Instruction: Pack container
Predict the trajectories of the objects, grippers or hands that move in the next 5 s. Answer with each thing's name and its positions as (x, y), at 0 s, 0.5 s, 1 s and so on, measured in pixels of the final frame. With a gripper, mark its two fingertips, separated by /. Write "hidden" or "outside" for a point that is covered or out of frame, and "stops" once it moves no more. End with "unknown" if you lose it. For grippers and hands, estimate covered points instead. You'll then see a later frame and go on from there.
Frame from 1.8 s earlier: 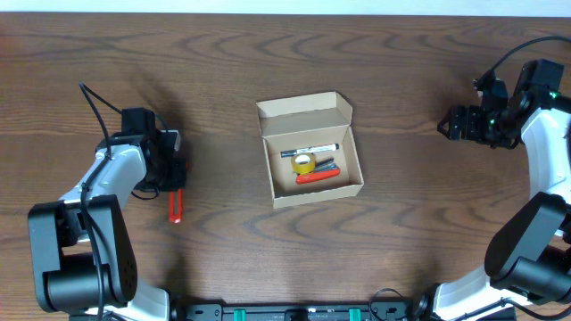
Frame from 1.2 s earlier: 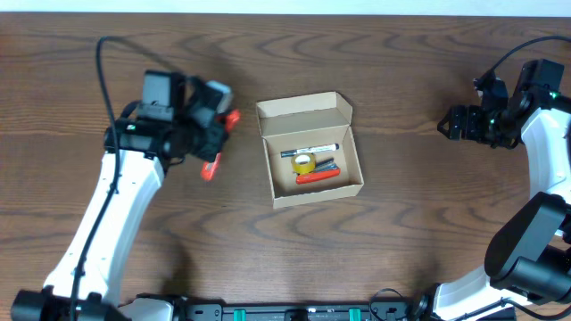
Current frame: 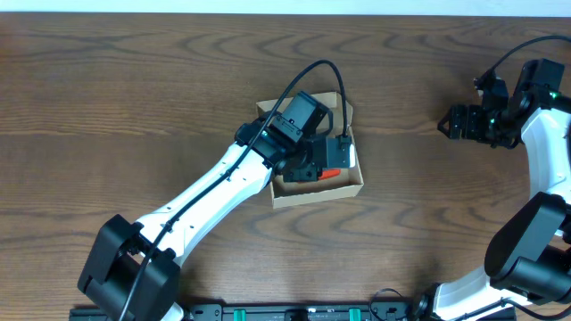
red utility knife: (308, 167) (310, 172) (302, 174) (295, 175) stops
robot's left gripper: (319, 155)/(319, 158) (320, 160)/(320, 163) (306, 165)/(307, 167) (303, 163)/(307, 179) (299, 156)/(305, 183) (283, 123)/(297, 150) (206, 104)/(217, 106) (223, 118)/(224, 117) (232, 130)/(233, 129) (235, 134)/(235, 133) (250, 119)/(250, 119)
robot's right gripper: (441, 126)/(474, 131) (441, 126)/(474, 131) (441, 126)/(473, 131) (441, 126)/(473, 131) (441, 126)/(473, 131) (437, 124)/(466, 127) (418, 105)/(418, 105) (379, 111)/(379, 111) (360, 122)/(360, 122) (353, 127)/(353, 127) (347, 121)/(347, 121)

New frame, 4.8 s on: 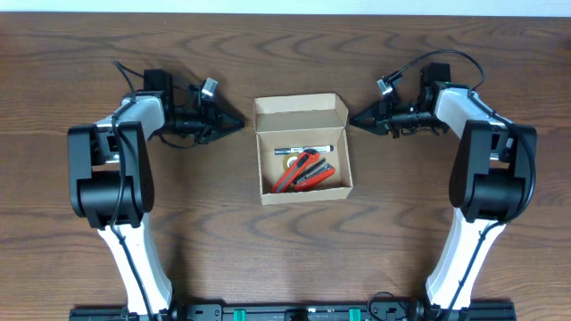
cardboard box with lid: (302, 149) (303, 149) (304, 149) (305, 149) (305, 148) (305, 144) (305, 134) (307, 137) (308, 166) (306, 168) (289, 160)
robot's left gripper: (243, 125)/(243, 125) (255, 121)/(255, 120) (258, 123)/(259, 122) (260, 124)/(260, 123) (260, 128)/(260, 128) (265, 130)/(265, 129) (279, 120)/(279, 120) (279, 108)/(279, 108) (275, 120)/(275, 120) (268, 152)/(268, 152) (228, 131)/(247, 138)
robot's right gripper: (350, 121)/(350, 121) (343, 122)/(343, 122) (344, 124)/(344, 124) (341, 128)/(341, 128) (340, 126)/(340, 126) (335, 126)/(335, 126) (326, 127)/(326, 127) (332, 120)/(332, 120) (342, 130)/(342, 130) (361, 123)/(361, 123) (367, 104)/(367, 104)

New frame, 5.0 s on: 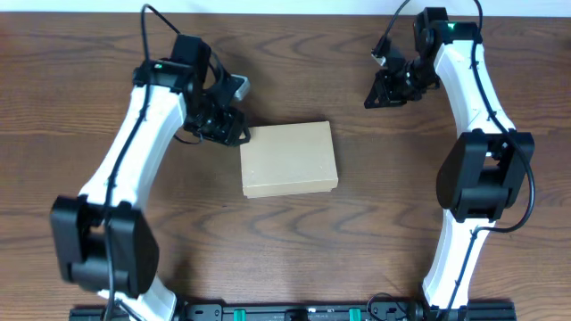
robot's left gripper: (228, 131)/(247, 138) (225, 128)/(242, 138) (263, 139)/(279, 151) (282, 160)/(288, 166) (294, 177)/(295, 178) (296, 177)/(296, 178) (295, 177)/(297, 178) (256, 131)/(277, 149) (181, 75)/(226, 89) (119, 95)/(164, 92) (132, 152)/(176, 145)
robot's right gripper: (367, 104)/(367, 104) (374, 107)/(374, 107) (394, 107)/(394, 107) (397, 107)/(397, 107) (397, 107)/(397, 107) (397, 107)/(397, 107) (397, 107)/(397, 107) (397, 107)/(397, 107) (397, 79)/(401, 79) (437, 42)/(441, 42) (445, 86)/(448, 86)

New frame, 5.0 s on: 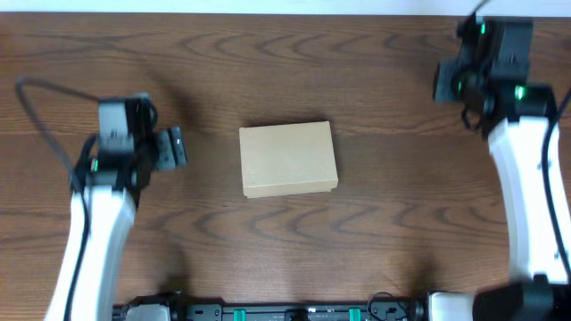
robot's left gripper: (133, 149)/(176, 143) (126, 199)/(174, 190) (125, 210)/(173, 199) (126, 212)/(173, 201) stops
robot's right gripper: (446, 79)/(449, 79) (429, 173)/(438, 174) (418, 199)/(435, 200) (403, 200)/(449, 201) (403, 200)/(449, 202) (407, 178)/(459, 172) (389, 182)/(437, 171) (388, 185)/(436, 175) (390, 184)/(439, 175) (395, 181)/(444, 177) (401, 178)/(450, 179)

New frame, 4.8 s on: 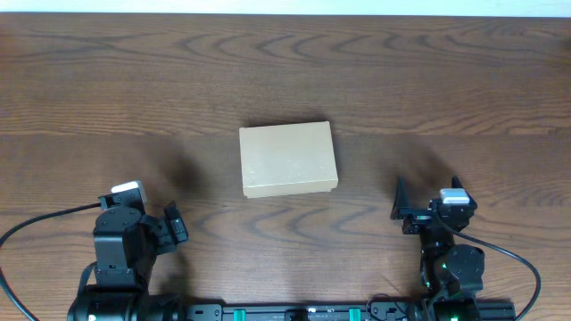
robot's left gripper: (126, 215)/(173, 204) (126, 215)/(173, 204) (126, 215)/(173, 204) (135, 185)/(182, 180) (130, 181)/(178, 177) (130, 180)/(179, 178) stops

